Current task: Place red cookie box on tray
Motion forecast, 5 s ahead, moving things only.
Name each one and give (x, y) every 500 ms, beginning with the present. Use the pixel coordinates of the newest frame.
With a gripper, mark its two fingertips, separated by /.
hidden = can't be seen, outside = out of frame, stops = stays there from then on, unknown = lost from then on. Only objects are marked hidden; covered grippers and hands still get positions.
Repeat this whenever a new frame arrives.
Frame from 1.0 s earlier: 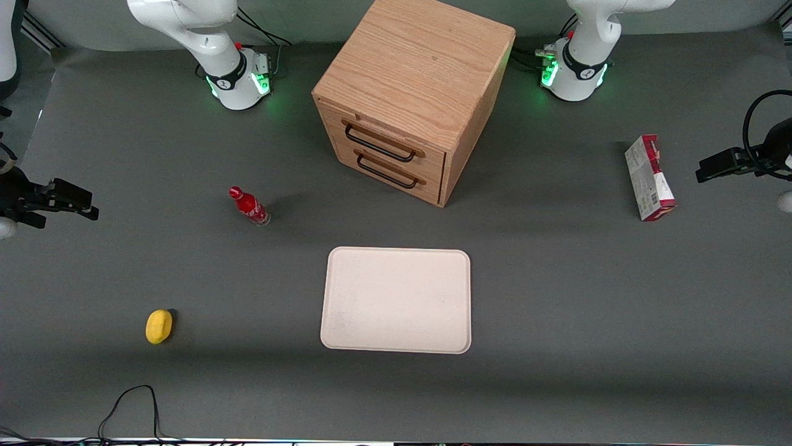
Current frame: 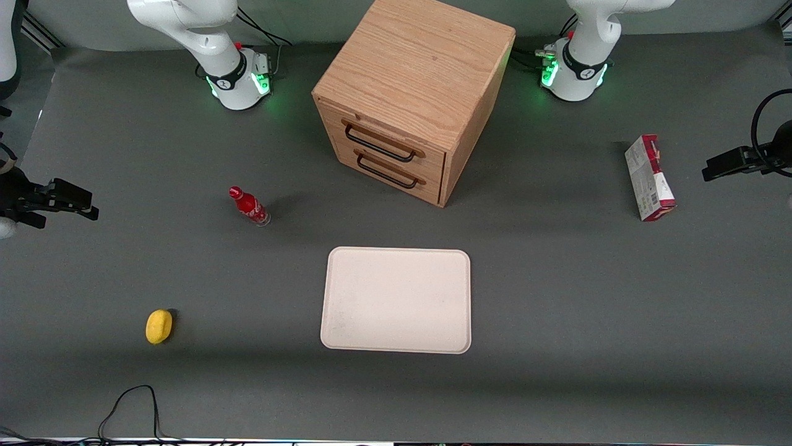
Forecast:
red and white cookie box: (650, 178) (650, 178) (650, 178) (650, 178) (650, 178) (650, 178) (650, 178) (650, 178) (659, 177) (724, 160) (755, 148)
gripper: (707, 176)/(760, 169) (719, 163)/(772, 154) (720, 112)/(767, 103) (693, 109)/(736, 101) (667, 144)/(704, 138) (651, 172)/(685, 167) (641, 177)/(674, 173) (647, 178)/(663, 176) (658, 177)/(659, 177) (723, 161)/(725, 161) (784, 146)/(786, 146)

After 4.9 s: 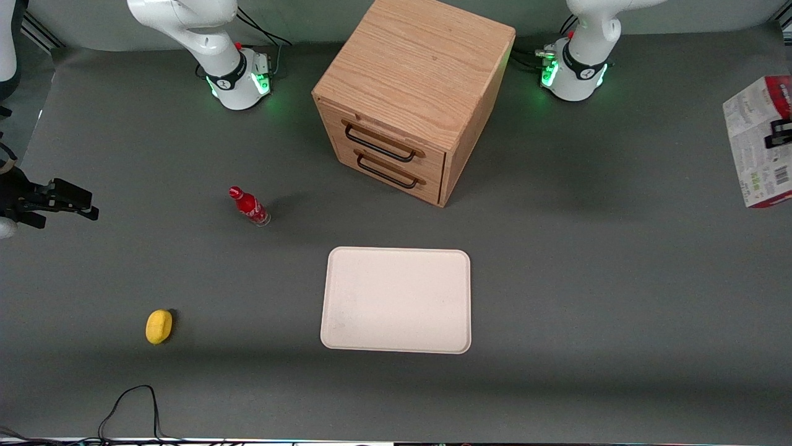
red and white cookie box: (766, 140) (728, 167) (623, 208) (501, 256) (459, 280) (457, 288) (455, 295) stops
gripper: (769, 143)/(771, 143) (766, 171)/(768, 170) (627, 205)/(628, 205) (484, 263)/(486, 263) (458, 288)/(459, 288) (455, 296)/(457, 295) (455, 296)/(461, 296) (444, 298)/(473, 295) (453, 300)/(489, 296) (536, 272)/(579, 268) (643, 206)/(691, 199)

